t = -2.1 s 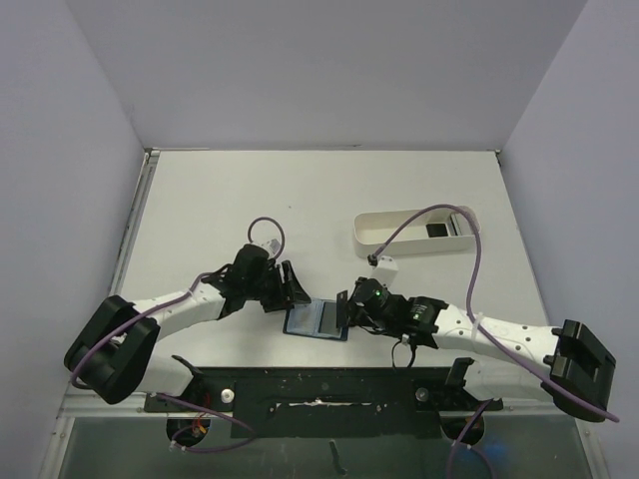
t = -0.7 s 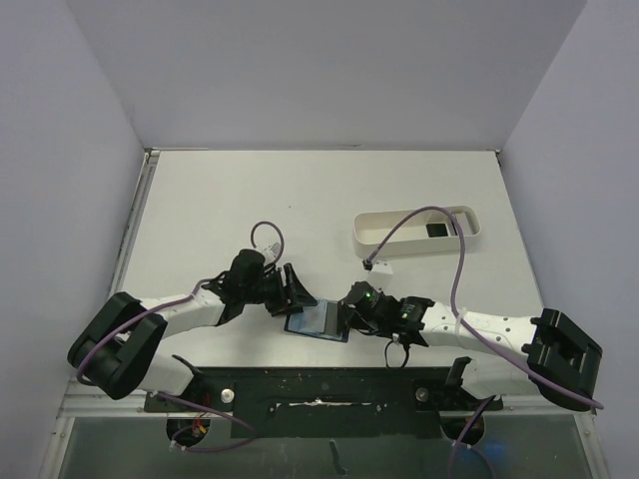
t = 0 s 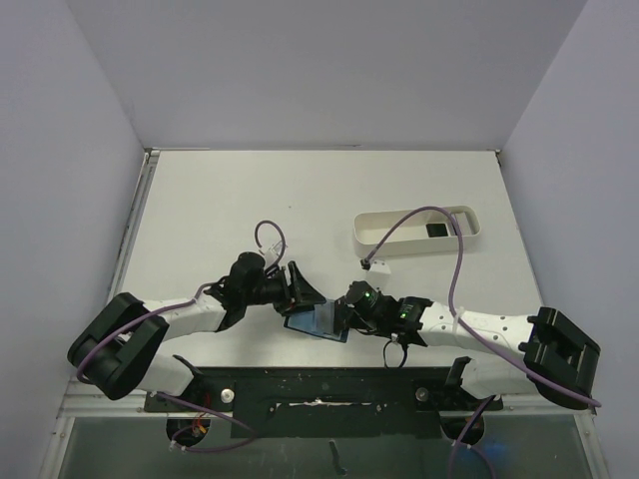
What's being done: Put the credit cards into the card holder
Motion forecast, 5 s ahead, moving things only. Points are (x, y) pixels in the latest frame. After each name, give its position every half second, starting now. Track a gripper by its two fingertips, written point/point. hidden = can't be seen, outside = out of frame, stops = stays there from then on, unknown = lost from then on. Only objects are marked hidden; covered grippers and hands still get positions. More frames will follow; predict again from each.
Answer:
black credit card: (339, 315) (342, 315) (346, 314) stops
robot's left gripper: (316, 306)/(325, 300) (323, 306)/(331, 300) (333, 305)/(340, 302) (333, 305)/(336, 304) (329, 309)/(330, 308) (328, 306)/(340, 305) (328, 310)/(340, 310) (328, 312)/(341, 312) (328, 313)/(342, 313) (329, 314)/(333, 314) (328, 312)/(332, 312)
robot's right gripper: (343, 312)/(343, 312) (343, 312)/(343, 312) (349, 312)/(349, 312) (349, 313)/(349, 313) (350, 312)/(350, 312) (349, 310)/(349, 310) (349, 310)/(349, 310) (349, 311)/(349, 311) (349, 311)/(349, 311) (351, 311)/(351, 311) (358, 301)/(358, 301)

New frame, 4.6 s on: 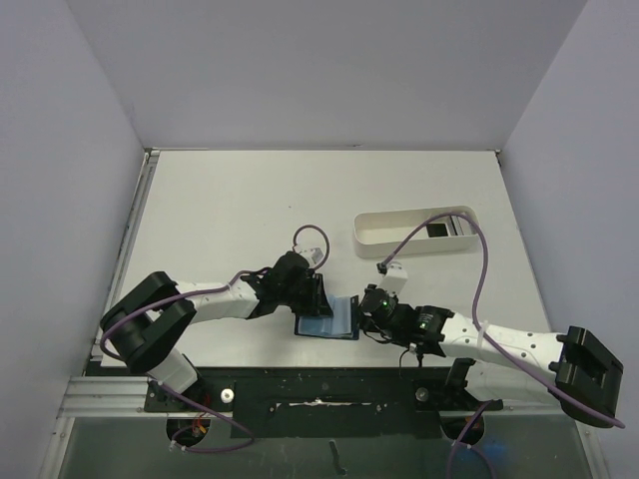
black credit card: (354, 313) (348, 313) (344, 313) (336, 310) (328, 308) (326, 309) (325, 309) stops
robot's left gripper: (328, 314)/(332, 314) (327, 311)/(331, 311) (308, 306)/(318, 304) (288, 305)/(300, 301) (289, 316)/(292, 315) (290, 317)/(292, 317) (291, 317)/(293, 317) (292, 317)/(293, 317) stops
robot's right gripper: (356, 312)/(356, 312) (354, 304)/(354, 304) (350, 310)/(350, 310) (336, 308)/(336, 308) (334, 307)/(334, 307) (331, 307)/(331, 307) (330, 308)/(330, 308) (329, 307)/(329, 307) (329, 307)/(330, 307) (324, 306)/(332, 308) (320, 308)/(330, 308)

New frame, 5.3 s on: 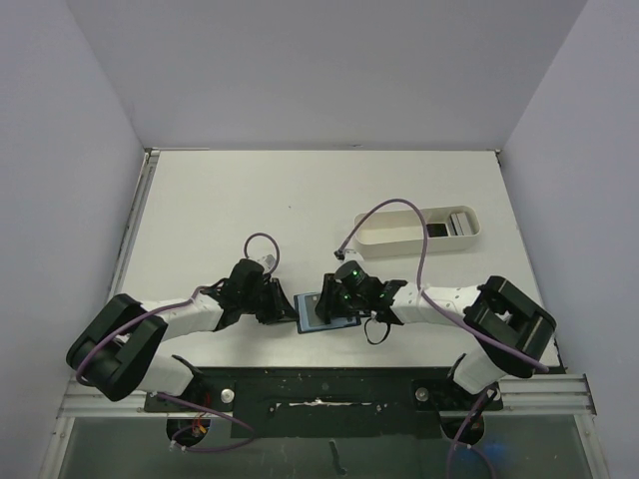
robot's left gripper: (297, 318)/(298, 317) (296, 316)/(298, 316) (308, 305)/(311, 305) (316, 309)/(318, 309) (309, 299)/(317, 297) (297, 293)/(316, 292) (285, 298)/(304, 301) (280, 294)/(299, 297) stops
robot's right gripper: (317, 309)/(326, 309) (323, 309)/(335, 309) (338, 306)/(349, 306) (360, 308)/(365, 308) (361, 277)/(370, 278) (435, 202)/(447, 206) (464, 201)/(476, 202) (451, 204)/(464, 204) (447, 216)/(459, 215) (451, 223)/(463, 221) (453, 225)/(465, 223)

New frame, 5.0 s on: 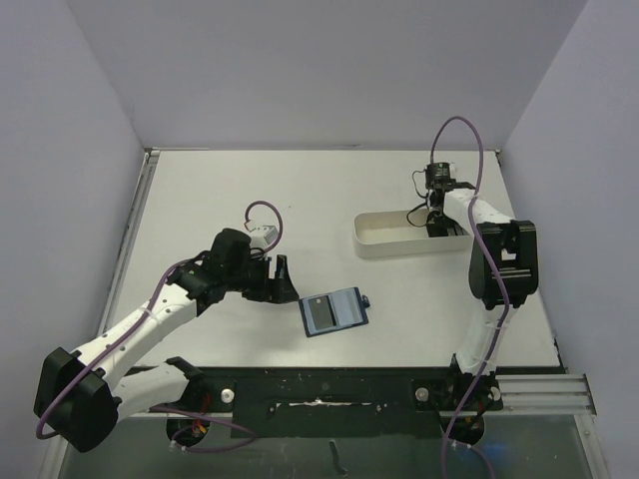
silver card with black stripe: (452, 225) (452, 225) (452, 225) (452, 224) hidden (380, 238) (348, 245) (321, 258) (313, 265) (311, 276) (316, 296)
robot's left gripper: (277, 294)/(297, 297) (277, 294)/(297, 297) (277, 294)/(297, 297) (276, 293)/(296, 296) (273, 286)/(293, 290) (295, 281)/(305, 280) (304, 267)/(309, 265) (310, 261)/(312, 259) (308, 260)/(308, 260) (305, 273)/(305, 273) (310, 290)/(310, 290)
robot's right gripper: (453, 225)/(465, 223) (459, 224)/(464, 223) (459, 223)/(461, 223) (452, 222)/(452, 222) (450, 209)/(450, 209) (392, 228)/(392, 228) (358, 237)/(358, 237) (331, 252)/(331, 252) (325, 258)/(326, 258) (338, 271)/(350, 271) (346, 300)/(362, 297)

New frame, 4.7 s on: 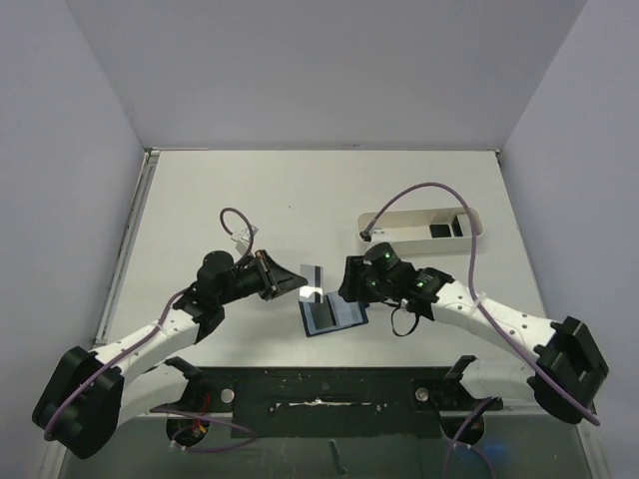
blue card holder: (333, 311) (333, 311) (333, 311) (333, 311) (325, 314) (317, 316) stops
black credit card: (321, 312) (321, 312) (321, 312) (321, 312) (313, 314) (305, 315) stops
silver card with black stripe: (312, 283) (320, 308) (322, 311) (323, 312) (319, 311) (316, 309) (307, 312) stops
robot's left gripper: (306, 280)/(306, 280) (316, 304)/(316, 304) (319, 307)/(319, 307) (320, 308)/(320, 308) (316, 302)/(316, 302) (313, 305)/(313, 305) (304, 308)/(304, 308) stops
robot's right gripper: (341, 291)/(356, 290) (352, 297)/(367, 293) (356, 298)/(372, 294) (361, 292)/(374, 289) (362, 305)/(363, 305) (353, 312)/(354, 311) (353, 312)/(354, 312) (353, 312)/(354, 312) (344, 305)/(353, 303) (339, 304)/(346, 303) (342, 309)/(346, 308)

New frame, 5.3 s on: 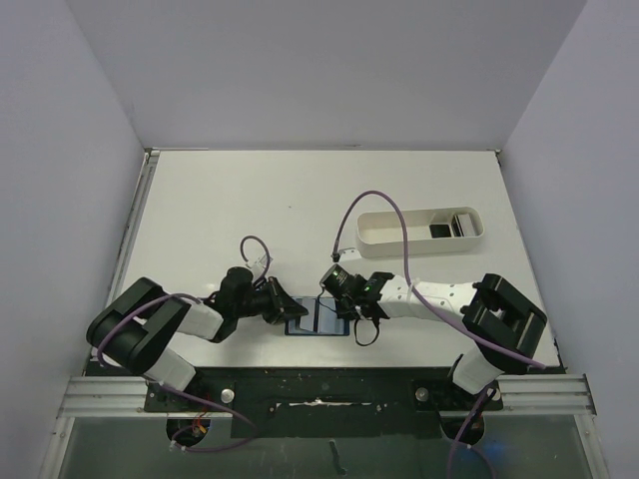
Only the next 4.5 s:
robot's left gripper: (307, 311)/(307, 311) (308, 313)/(308, 313) (311, 310)/(311, 310) (312, 310)/(312, 310) (311, 308)/(314, 306) (309, 306)/(313, 304) (313, 307)/(313, 307) (315, 308)/(315, 308) (311, 308)/(318, 305) (314, 309)/(323, 306)

